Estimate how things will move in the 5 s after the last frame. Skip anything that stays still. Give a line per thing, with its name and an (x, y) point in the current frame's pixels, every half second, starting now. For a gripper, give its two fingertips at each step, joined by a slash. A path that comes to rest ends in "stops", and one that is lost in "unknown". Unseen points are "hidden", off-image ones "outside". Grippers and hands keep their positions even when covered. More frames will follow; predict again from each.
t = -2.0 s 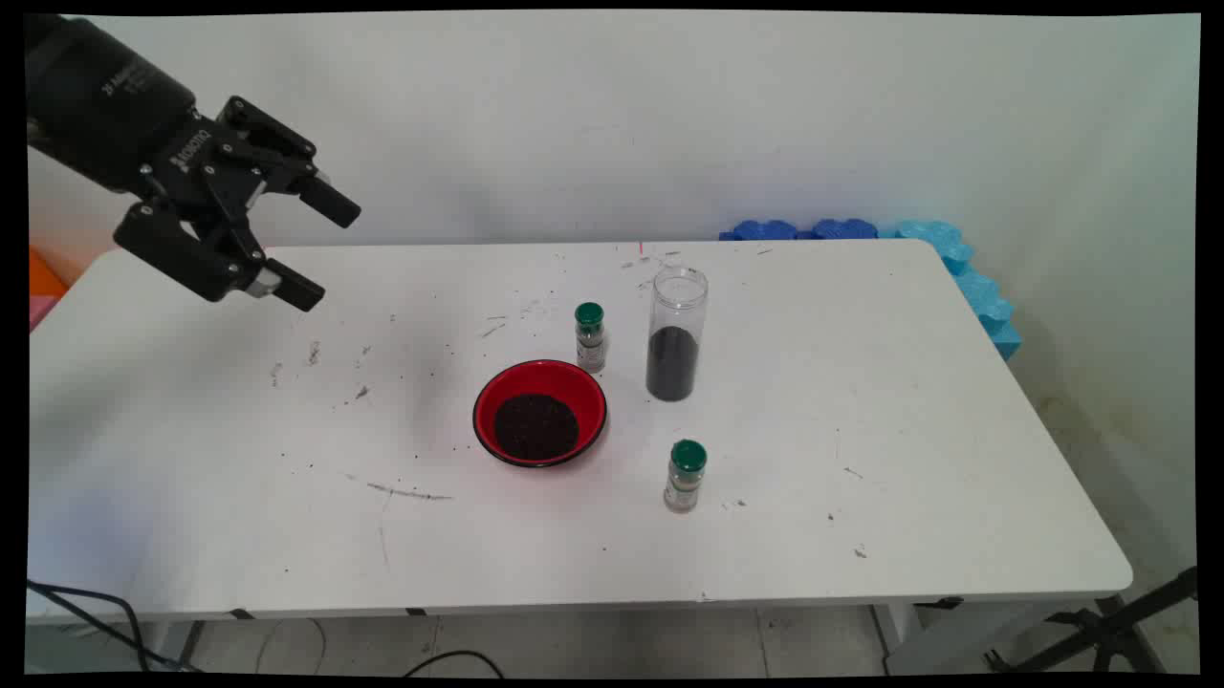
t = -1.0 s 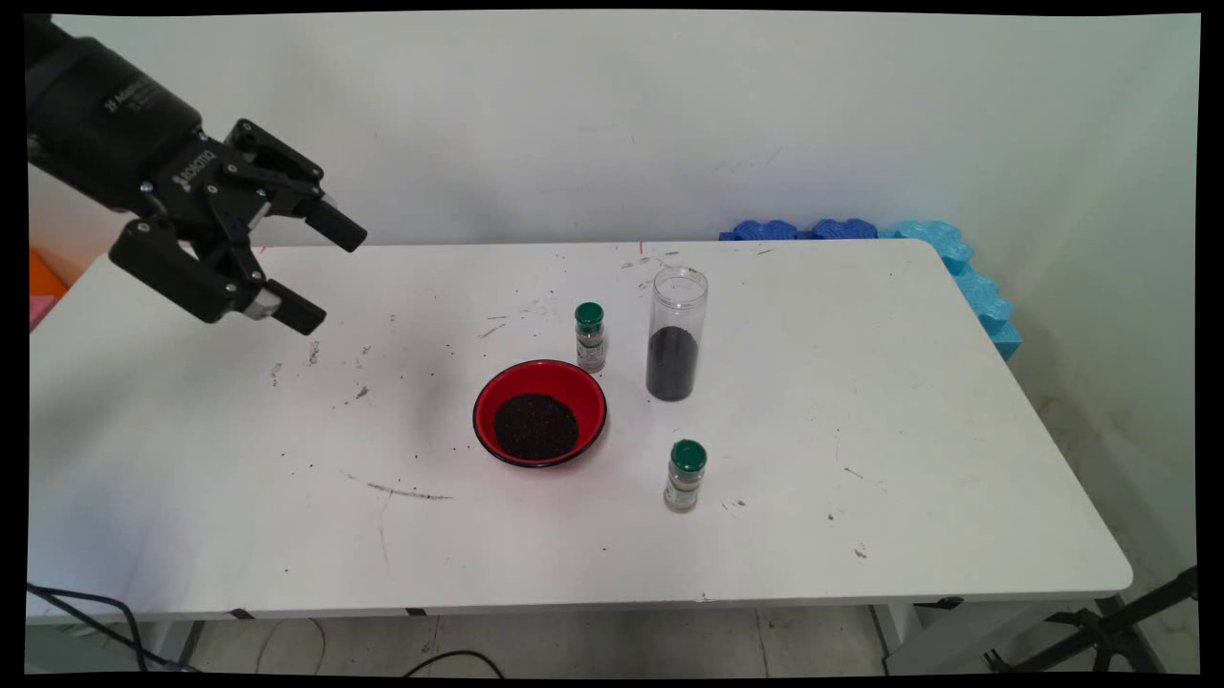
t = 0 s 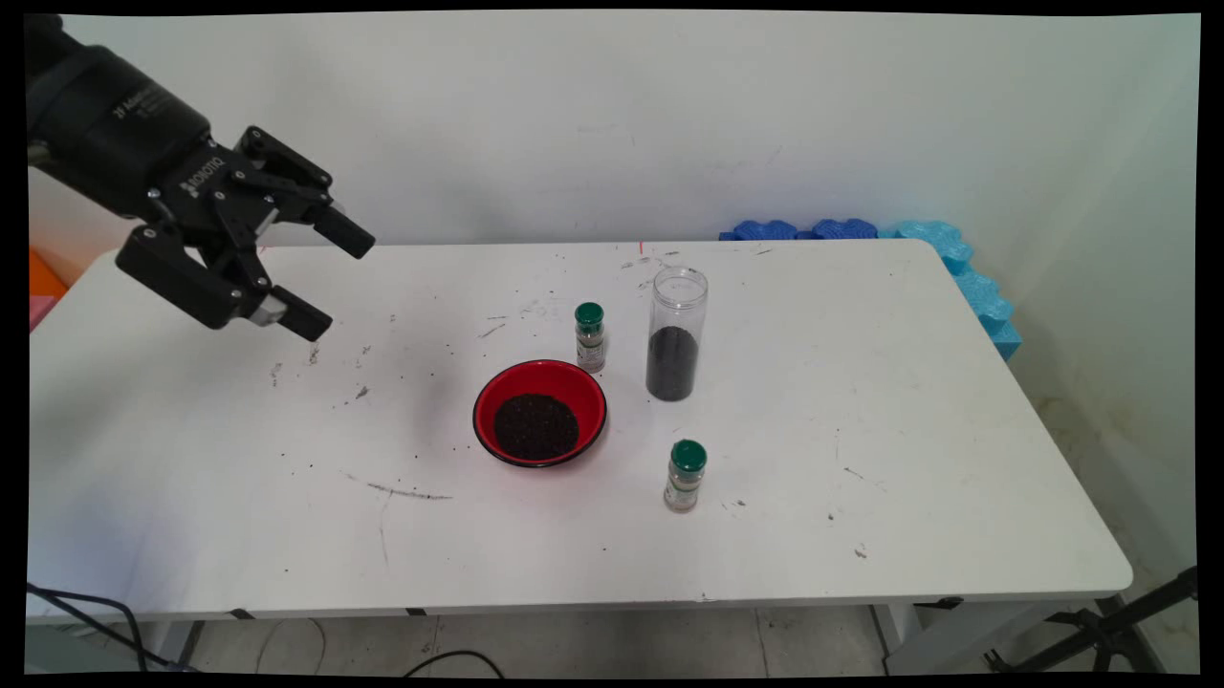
clear jar with dark grains: (675, 334) (675, 334) (675, 334) (675, 334) (675, 334) (675, 334) (675, 334) (675, 333) (675, 330) (675, 327) (653, 297)
black robot gripper: (323, 329)/(367, 247) (372, 296)/(409, 216) (444, 251)/(462, 183) (522, 244)/(521, 183) (570, 293)/(557, 233) (613, 328)/(595, 273) (656, 339)/(634, 288) (678, 342)/(656, 294) (688, 335)/(668, 293) (697, 327)/(680, 292) (673, 297)/(662, 260)

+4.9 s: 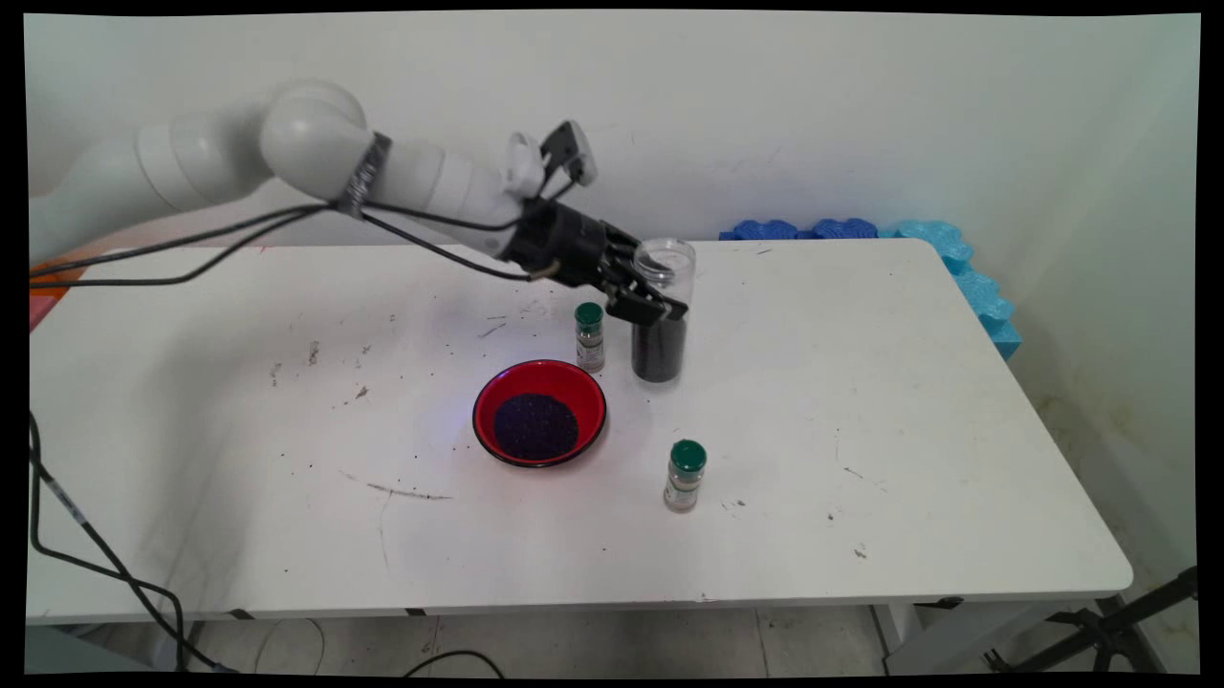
clear jar with dark grains: (662, 312) (627, 258) (572, 229) (495, 238) (434, 286) (419, 340) (445, 387) (472, 423) (487, 430) (500, 434) (510, 432)
black robot gripper: (683, 312)/(669, 275) (646, 258)/(639, 222) (587, 233)/(589, 191) (508, 240)/(520, 198) (450, 285)/(460, 246) (440, 325)/(445, 296) (475, 363)/(470, 343) (506, 386)/(488, 381) (521, 392)/(490, 395) (530, 391)/(492, 404) (539, 387)/(493, 408)

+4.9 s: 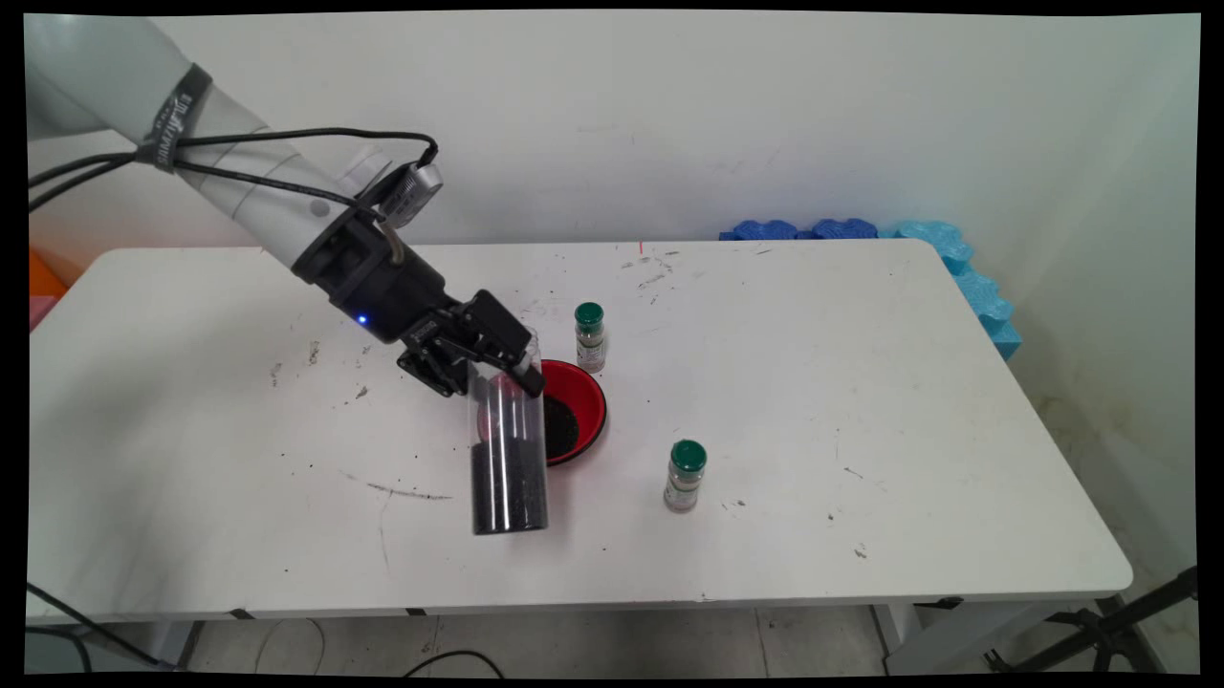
clear jar with dark grains: (507, 432) (517, 433) (527, 433) (538, 428) (549, 415) (561, 401) (572, 386) (583, 370) (591, 357) (596, 349) (600, 343)
black robot gripper: (537, 388)/(493, 407) (544, 384)/(492, 411) (550, 380)/(492, 415) (556, 372)/(492, 418) (561, 362)/(496, 416) (567, 350)/(505, 409) (573, 338)/(513, 401) (577, 327)/(522, 390) (579, 318)/(530, 382) (580, 313)/(534, 378) (581, 310)/(537, 375)

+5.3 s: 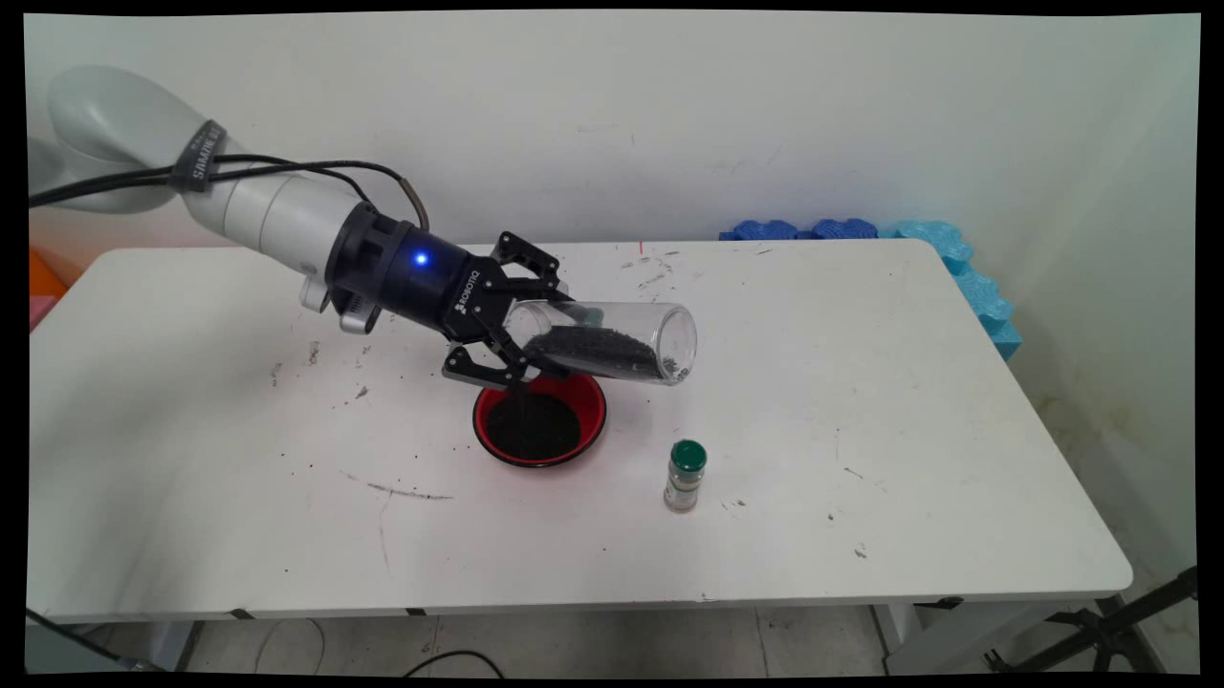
clear jar with dark grains: (600, 342) (596, 348) (590, 364) (584, 374) (576, 373) (574, 346) (577, 309) (591, 272) (612, 232) (630, 212) (642, 199)
black robot gripper: (581, 310)/(537, 375) (579, 312)/(534, 376) (579, 320)/(528, 382) (582, 324)/(524, 381) (585, 319)/(526, 367) (590, 292)/(538, 328) (601, 261)/(560, 283) (617, 241)/(591, 246) (638, 219)/(622, 205) (655, 206)/(639, 177) (667, 200)/(651, 165)

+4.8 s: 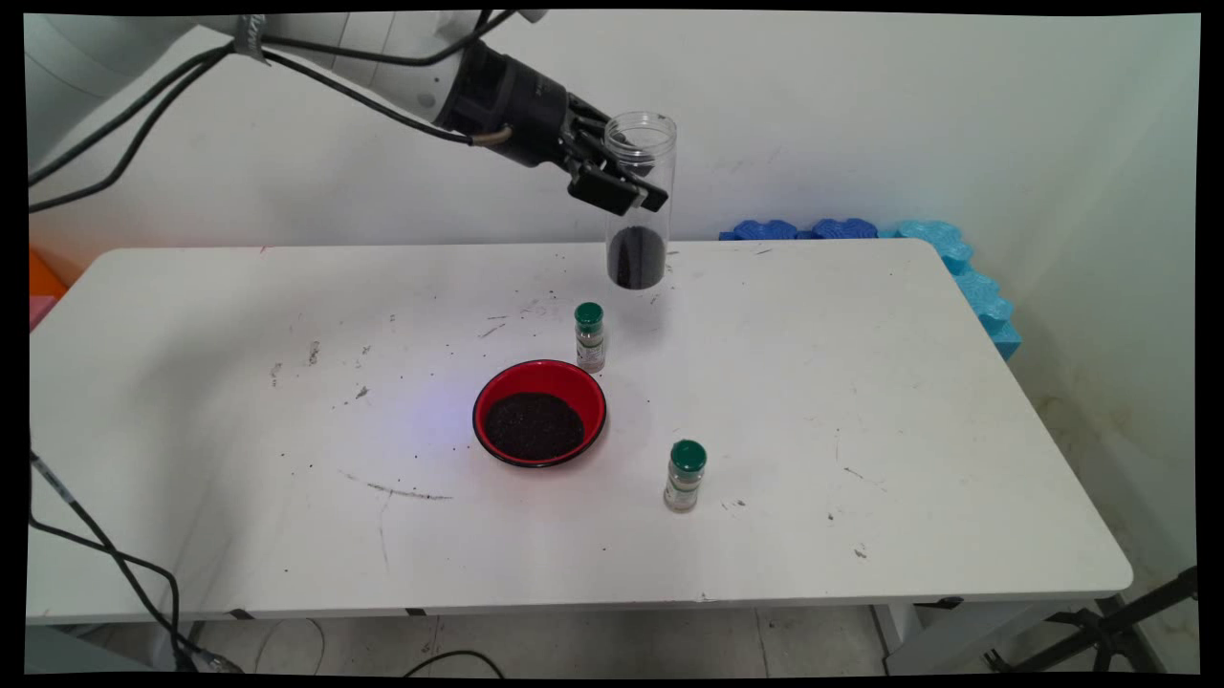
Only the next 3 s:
clear jar with dark grains: (639, 201) (646, 197) (655, 229) (663, 263) (670, 290) (674, 309) (678, 329)
black robot gripper: (664, 201)/(648, 166) (671, 199)/(655, 163) (679, 231)/(663, 194) (688, 265)/(670, 229) (695, 292)/(675, 256) (700, 313)/(678, 276) (704, 335)/(682, 297)

